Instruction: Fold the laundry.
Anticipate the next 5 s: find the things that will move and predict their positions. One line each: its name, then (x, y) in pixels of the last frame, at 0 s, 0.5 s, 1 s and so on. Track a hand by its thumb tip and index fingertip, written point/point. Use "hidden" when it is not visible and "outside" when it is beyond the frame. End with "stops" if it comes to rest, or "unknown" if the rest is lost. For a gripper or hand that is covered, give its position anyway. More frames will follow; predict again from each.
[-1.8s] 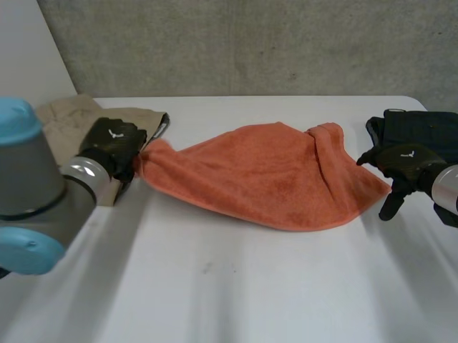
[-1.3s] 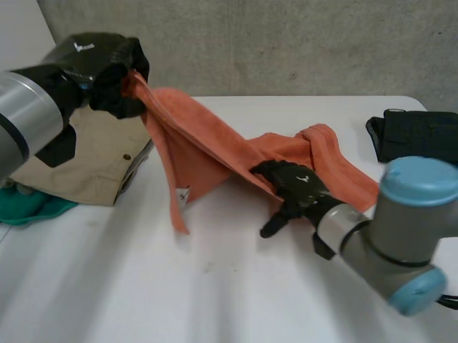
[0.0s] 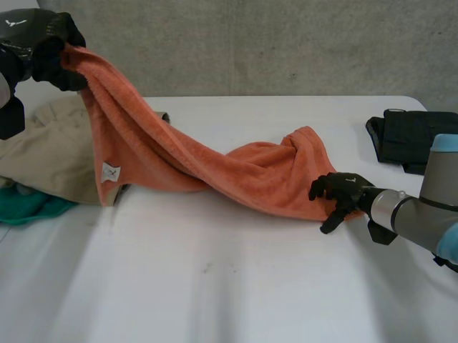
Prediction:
orange towel: (208, 154) (206, 154) (209, 168) (276, 223) (233, 161) (190, 100) (173, 81) (173, 92) (173, 103) (219, 136) (274, 184)
left robot hand: (84, 84)/(81, 50) (79, 89)/(76, 54) (87, 127)/(87, 97) (122, 209)/(132, 183) (114, 125)/(123, 107) (107, 41)/(114, 30) outside outside outside outside (108, 128)/(116, 102)
right robot hand: (323, 230)/(311, 197) (322, 207)/(318, 187) (368, 175)/(359, 156) (392, 204)/(376, 184) (362, 192)/(347, 158) (333, 180)/(318, 131) (313, 179)/(303, 130) (300, 185)/(296, 147) (288, 192)/(290, 163) (360, 133)/(359, 107) (419, 112)/(407, 91)

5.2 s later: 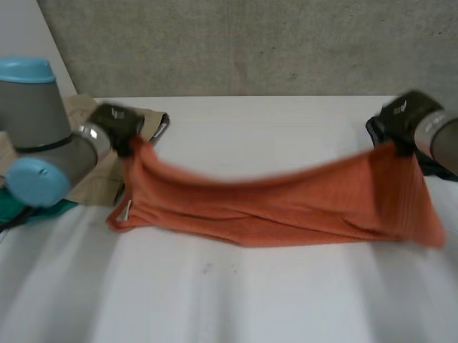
orange towel: (283, 203) (276, 21) (247, 149) (227, 141) (187, 119) (200, 102) (228, 86) (256, 71) (261, 131) (261, 179) (261, 180)
left robot hand: (129, 153)/(140, 134) (98, 29)/(100, 0) (129, 199)/(140, 171) (148, 121)/(156, 88) (125, 34)/(134, 14) (112, 14)/(120, 0) (104, 11)/(111, 0) (96, 9)/(102, 0) (116, 116)/(121, 95) (129, 201)/(137, 171) (122, 214)/(140, 183)
right robot hand: (401, 153)/(383, 137) (444, 3)/(437, 0) (379, 224)/(366, 200) (318, 204)/(310, 147) (296, 190)/(299, 159) outside outside outside outside (386, 211)/(379, 192) (390, 213)/(384, 194)

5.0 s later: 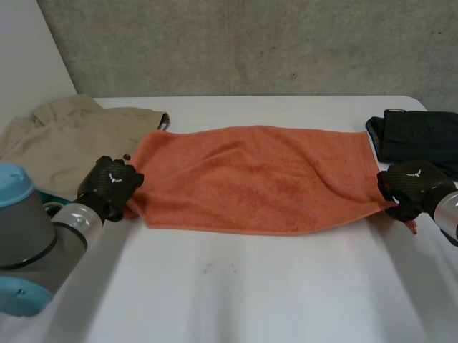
orange towel: (261, 180) (263, 186) (265, 223) (267, 208) (268, 202) (268, 202) (323, 214) (262, 213) (263, 213) (256, 213) (239, 212)
left robot hand: (122, 214)/(140, 183) (109, 224)/(129, 193) (96, 220)/(114, 191) (132, 187)/(150, 140) (152, 189)/(168, 128) (155, 201)/(171, 135) (148, 196)/(165, 123) (135, 190)/(149, 119) (177, 203)/(195, 136) (201, 202)/(220, 136) (197, 183)/(210, 112)
right robot hand: (390, 213)/(384, 194) (408, 231)/(397, 210) (448, 237)/(429, 210) (404, 178)/(396, 136) (404, 197)/(393, 154) (414, 216)/(408, 197) outside (195, 230)/(185, 216) (290, 237)/(278, 215) (330, 228)/(316, 192) (285, 195)/(272, 138)

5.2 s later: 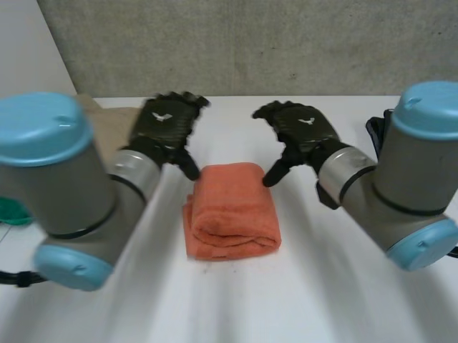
orange towel: (232, 212) (229, 214) (226, 216) (223, 218) (223, 215) (223, 208) (241, 186) (303, 162) (386, 140) (441, 93) (442, 77)
left robot hand: (195, 176)/(207, 102) (202, 181)/(228, 105) (209, 185)/(249, 108) (217, 190)/(270, 111) (218, 193)/(271, 115) (218, 195)/(271, 117) (217, 193)/(269, 116) (217, 191)/(269, 114) stops
right robot hand: (267, 182)/(254, 116) (256, 208)/(238, 147) (245, 235)/(223, 178) (235, 261)/(207, 209) (237, 258)/(211, 207) (237, 250)/(214, 203) (252, 210)/(237, 174) (316, 177)/(307, 145) (404, 155)/(399, 122) (457, 141)/(454, 109) outside

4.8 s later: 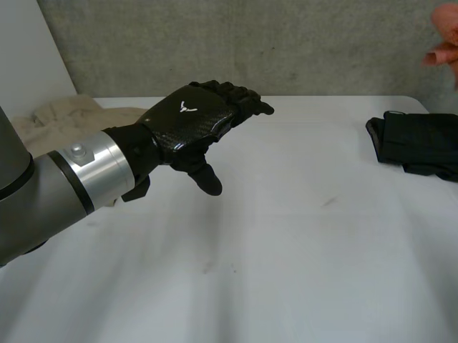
orange towel: (451, 43) (428, 129) (434, 133) stops
khaki shorts: (80, 150) (80, 150) (80, 150) (80, 150) (81, 149) (86, 143) (201, 207) (231, 220) (228, 219) (228, 203) (243, 180)
left robot hand: (218, 191)/(272, 111) (218, 195)/(272, 116) (229, 200)/(288, 116) (136, 177)/(173, 111) (67, 158)/(85, 109) (95, 155)/(108, 125) (252, 197)/(284, 142) (214, 237)/(240, 173) (173, 298)/(195, 241) (163, 242)/(179, 196) (149, 173)/(167, 138)
right robot hand: outside (438, 147)/(447, 114) outside outside (331, 176)/(306, 112) (346, 188)/(324, 128) (382, 179)/(365, 125) (370, 221)/(345, 158) (353, 261)/(318, 211) (362, 201)/(341, 171) (376, 133)/(356, 104)

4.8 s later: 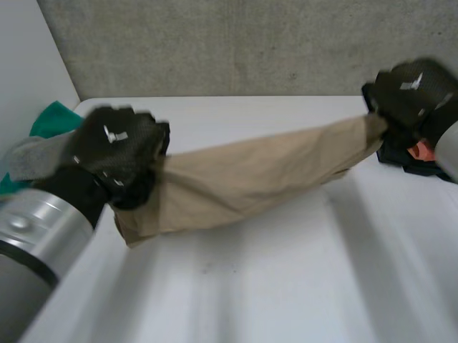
khaki shorts: (236, 180) (254, 180) (244, 182) (235, 186) (230, 190) (234, 200) (243, 224) (249, 237) stops
left robot hand: (143, 197)/(165, 154) (159, 138)/(172, 114) (163, 175)/(177, 146) (163, 218)/(180, 180) (159, 259)/(181, 214) (159, 285)/(181, 246) (158, 320)/(184, 281) (154, 309)/(188, 268) (157, 318)/(189, 276) (161, 327)/(191, 284) (167, 337)/(201, 283)
right robot hand: (390, 136)/(371, 107) (355, 130)/(334, 100) (341, 177)/(319, 145) (332, 212)/(311, 178) (330, 223)/(310, 188) (339, 237)/(315, 201) (365, 265)/(331, 229) (375, 289)/(335, 252) (369, 275)/(335, 238) (364, 262)/(335, 224) (364, 258)/(335, 221)

